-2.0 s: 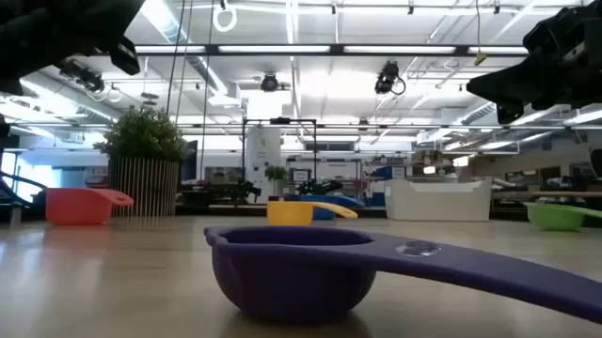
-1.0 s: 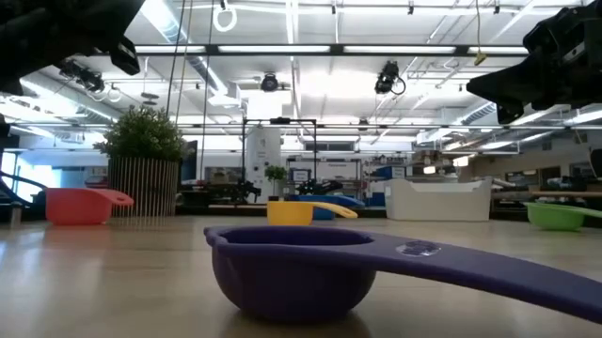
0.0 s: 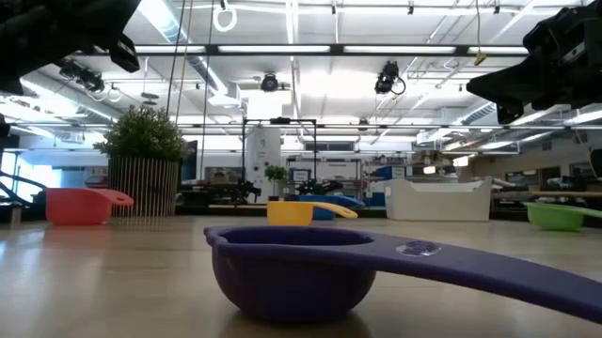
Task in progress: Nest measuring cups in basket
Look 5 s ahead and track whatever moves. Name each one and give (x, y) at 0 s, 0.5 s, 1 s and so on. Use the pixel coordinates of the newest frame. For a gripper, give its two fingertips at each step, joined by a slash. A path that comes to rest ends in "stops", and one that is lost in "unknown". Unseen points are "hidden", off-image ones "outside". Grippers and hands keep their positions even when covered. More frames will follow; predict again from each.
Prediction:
robot's left gripper: outside (161, 9)/(159, 5) outside outside outside (261, 45)/(265, 39) (283, 98)/(288, 93) (283, 107)/(287, 103) (295, 120)/(299, 115) (310, 173)/(311, 171) (318, 187)/(319, 187)
robot's right gripper: (467, 87)/(465, 90) (467, 87)/(465, 89) (467, 87)/(465, 89) (467, 78)/(464, 81) (482, 15)/(478, 20) outside outside outside outside outside outside

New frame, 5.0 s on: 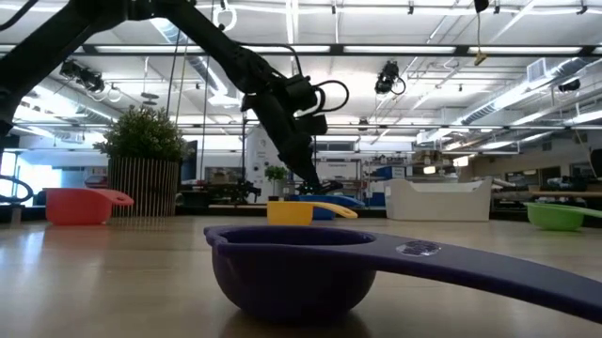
blue measuring cup: (322, 206) (318, 206) (310, 206) (308, 206) stops
robot's left gripper: (318, 187)/(319, 187) (311, 202)/(312, 202) (306, 206)/(307, 206) (306, 195)/(307, 194) (310, 199)/(311, 198) (306, 199)/(312, 196) (310, 145)/(316, 140) (303, 34)/(308, 20) outside outside outside

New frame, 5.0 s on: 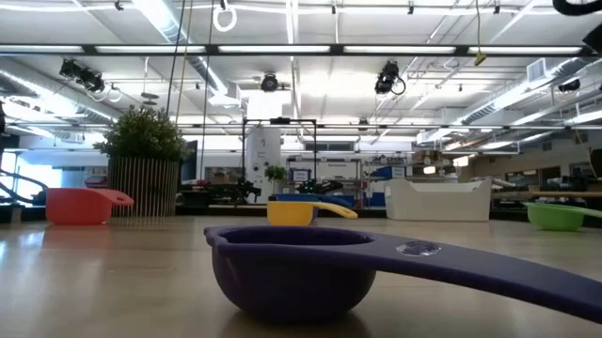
orange measuring cup: hidden hidden hidden hidden (477, 191) (463, 197) (449, 203) (441, 207) stops
robot's left gripper: outside outside outside outside outside outside outside outside (243, 35)/(248, 25) (282, 100)/(290, 94) (301, 152)/(312, 149)
robot's right gripper: outside outside outside (576, 214)/(574, 214) (442, 200)/(441, 200) (438, 209)/(438, 209) (416, 187)/(413, 189) (376, 62)/(373, 68) outside outside outside

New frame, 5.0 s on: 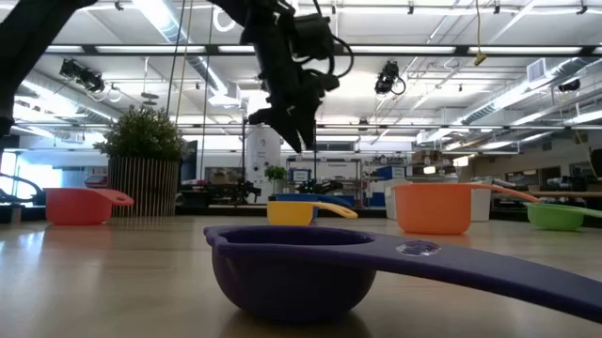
blue measuring cup: (304, 206) (304, 206) (304, 206) (304, 206) (307, 192) (308, 145) (354, 74) (397, 80) (419, 107) (427, 149) (435, 192)
robot's left gripper: (301, 152)/(312, 149) (311, 181)/(321, 179) (308, 197)/(319, 196) (314, 201)/(315, 201) (315, 182)/(316, 182) (313, 132)/(313, 132) (356, 56)/(357, 55) (393, 52)/(393, 51) (425, 95)/(426, 95) (431, 156)/(432, 156) (425, 152)/(430, 147)

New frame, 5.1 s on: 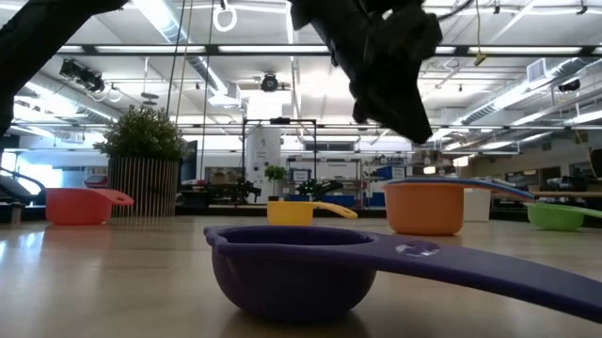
red measuring cup: (83, 206) (83, 206) (83, 206) (83, 206) (83, 206) (83, 206) (83, 206) (83, 206) (81, 201) (86, 200) (99, 204)
robot's left gripper: (422, 140)/(427, 134) (386, 49)/(390, 41) (280, 71)/(289, 66) (219, 66)/(230, 65) (120, 86)/(133, 87) (52, 133)/(66, 138) (48, 163)/(55, 167) (60, 178)/(65, 182) (54, 187)/(56, 193) (50, 193)/(52, 199) (65, 189)/(66, 195)

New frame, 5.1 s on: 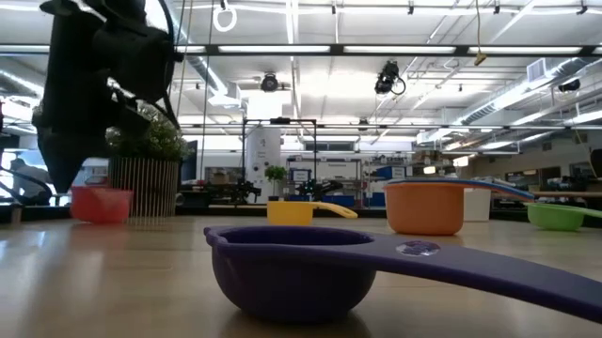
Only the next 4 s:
red measuring cup: (102, 205) (106, 206) (106, 206) (106, 206) (107, 206) (116, 206) stops
robot's left gripper: (60, 184)/(61, 190) (121, 146)/(132, 148) (144, 183)/(156, 184) (127, 182)/(140, 183) (124, 183)/(137, 185) (119, 198)/(132, 199) (121, 165)/(131, 167) (99, 171)/(104, 173) (103, 173)/(106, 175)

